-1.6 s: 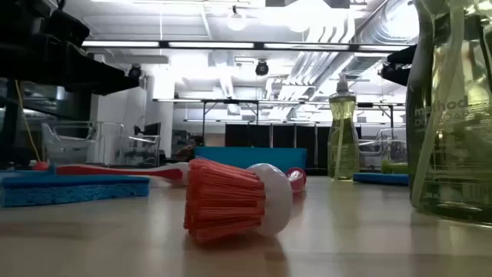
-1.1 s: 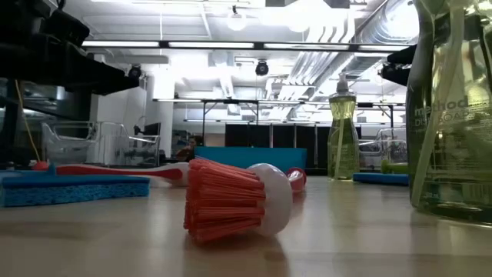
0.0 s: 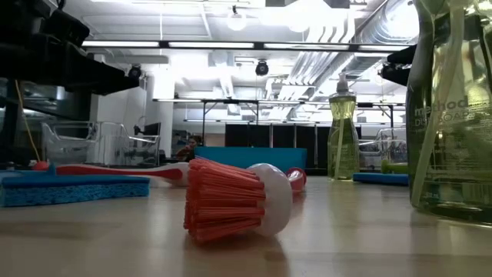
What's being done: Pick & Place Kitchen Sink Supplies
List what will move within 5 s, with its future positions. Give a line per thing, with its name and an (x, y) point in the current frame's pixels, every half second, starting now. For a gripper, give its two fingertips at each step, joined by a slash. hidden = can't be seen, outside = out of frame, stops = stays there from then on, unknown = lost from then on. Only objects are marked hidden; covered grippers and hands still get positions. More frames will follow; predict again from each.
robot's right gripper: (388, 59)/(384, 74) (388, 59)/(384, 74) (388, 59)/(384, 74) (388, 59)/(384, 74) (388, 59)/(384, 74) (388, 59)/(383, 74) (383, 57)/(382, 67) (382, 69)/(388, 74) (371, 87)/(379, 90) (366, 100)/(376, 102) (354, 107)/(373, 110)

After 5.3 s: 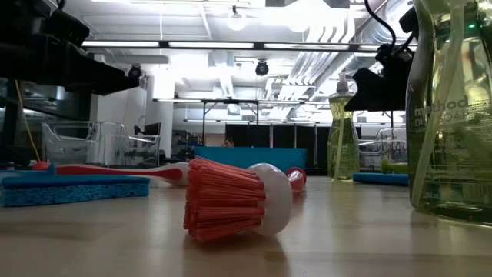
green dish soap bottle: (343, 132) (343, 132) (343, 132) (343, 132) (342, 131) (341, 126) (327, 89) (342, 51) (365, 69) (384, 88) (382, 108)
robot's right gripper: (343, 109)/(365, 109) (331, 113)/(354, 112) (321, 111)/(345, 112) (325, 105)/(346, 106) (325, 104)/(345, 105) (322, 96)/(341, 97) (308, 57)/(328, 56) (328, 25)/(350, 21) (366, 41)/(391, 37) (371, 61)/(394, 59) (368, 85)/(391, 84)

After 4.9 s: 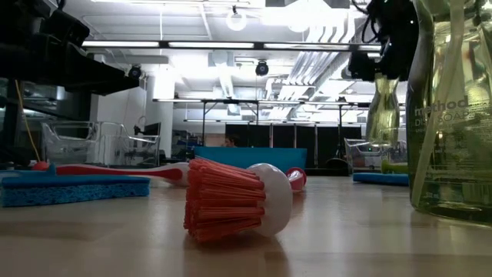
green dish soap bottle: (384, 106) (371, 118) (369, 125) (366, 131) stops
robot's right gripper: (372, 80)/(395, 80) (357, 93)/(379, 89) (356, 107)/(378, 105) (356, 112)/(377, 110) (352, 115)/(373, 113) (348, 116)/(371, 113) (348, 115)/(371, 111) (342, 120)/(368, 116) (352, 116)/(382, 110) (349, 101)/(379, 100) (362, 71)/(383, 81)

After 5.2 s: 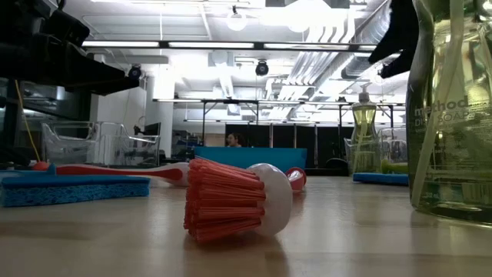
green dish soap bottle: (455, 109) (455, 109) (455, 109) (455, 109) (455, 109) (455, 109) (454, 109) (426, 91) (381, 61) (347, 40) (376, 45)
robot's right gripper: (370, 61)/(382, 76) (421, 28)/(403, 63) outside/(449, 67) outside/(424, 40) outside/(381, 11) outside/(381, 11) outside/(384, 9) outside/(370, 10) outside outside (359, 8)/(380, 12)

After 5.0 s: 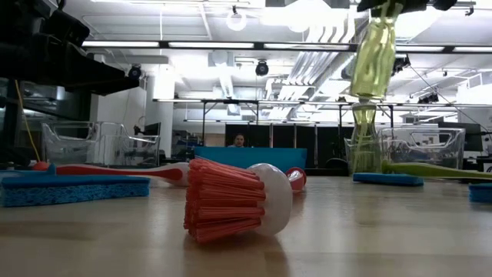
green dish soap bottle: (376, 45) (386, 51) (394, 66) (387, 87) (381, 110) (394, 123) (406, 128) (412, 130) (412, 133) (408, 136) (408, 135)
robot's right gripper: (359, 8)/(380, 12) (367, 24)/(389, 22) (378, 39)/(401, 35) (376, 59)/(399, 54) (359, 94)/(380, 92) (377, 103)/(399, 102) (391, 107)/(414, 104) (398, 108)/(422, 105) (399, 110)/(423, 105) (394, 111)/(417, 106) (392, 114)/(417, 108)

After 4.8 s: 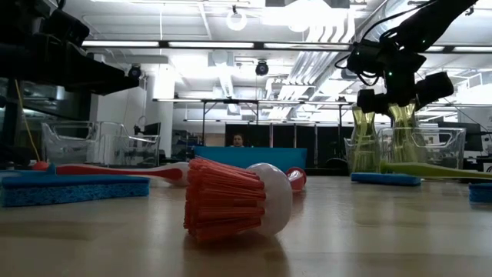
robot's right gripper: (393, 113)/(416, 108) (390, 112)/(419, 105) (390, 106)/(419, 99) (393, 95)/(423, 89) (390, 79)/(420, 78) (387, 63)/(413, 62) (386, 47)/(388, 65) (371, 25)/(364, 46) (376, 22)/(365, 47) (373, 26)/(365, 51) (373, 25)/(365, 51)

